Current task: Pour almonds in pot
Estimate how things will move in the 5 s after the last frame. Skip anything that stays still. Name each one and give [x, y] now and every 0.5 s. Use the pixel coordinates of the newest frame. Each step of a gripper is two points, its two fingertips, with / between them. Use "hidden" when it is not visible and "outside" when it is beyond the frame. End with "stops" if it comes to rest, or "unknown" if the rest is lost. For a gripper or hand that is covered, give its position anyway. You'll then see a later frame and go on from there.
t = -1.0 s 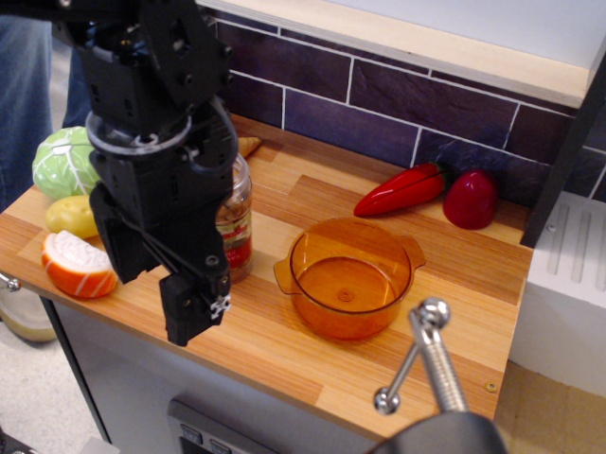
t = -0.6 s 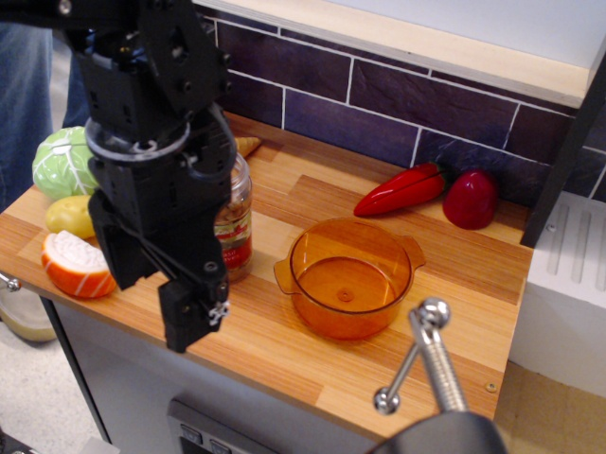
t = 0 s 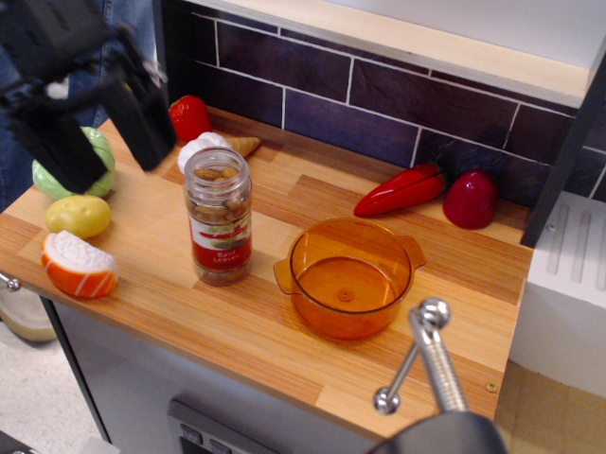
clear jar of almonds with red label: [220, 218] [220, 218] [220, 218] [227, 221] [239, 226] [264, 218] [265, 176] [271, 157] [257, 163] [262, 182] [289, 222]
brown almond: [210, 175] [210, 175] [210, 175] [217, 179] [228, 184] [260, 182] [288, 154] [302, 148] [307, 165] [316, 189] [335, 238]
black robot gripper: [85, 186]/[156, 163] [76, 167]/[143, 115] [110, 172]/[163, 126] [168, 225]/[222, 184] [210, 265]/[269, 219] [233, 253]/[291, 209] [231, 211]/[276, 163] [237, 192]/[261, 151] [225, 192]/[239, 154] [237, 208]/[243, 169] [262, 249]/[261, 199]

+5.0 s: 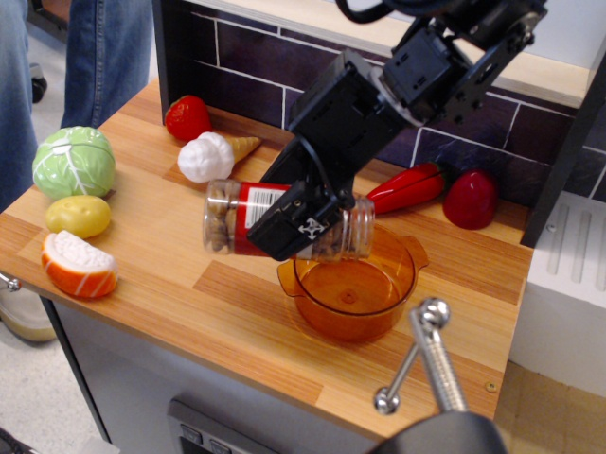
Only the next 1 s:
clear jar of almonds with red label: [289, 222] [286, 224] [276, 220]
brown almond: [335, 238] [336, 255] [327, 275]
black robot gripper: [262, 249]/[261, 199] [265, 250]/[255, 200] [261, 246]/[243, 195]

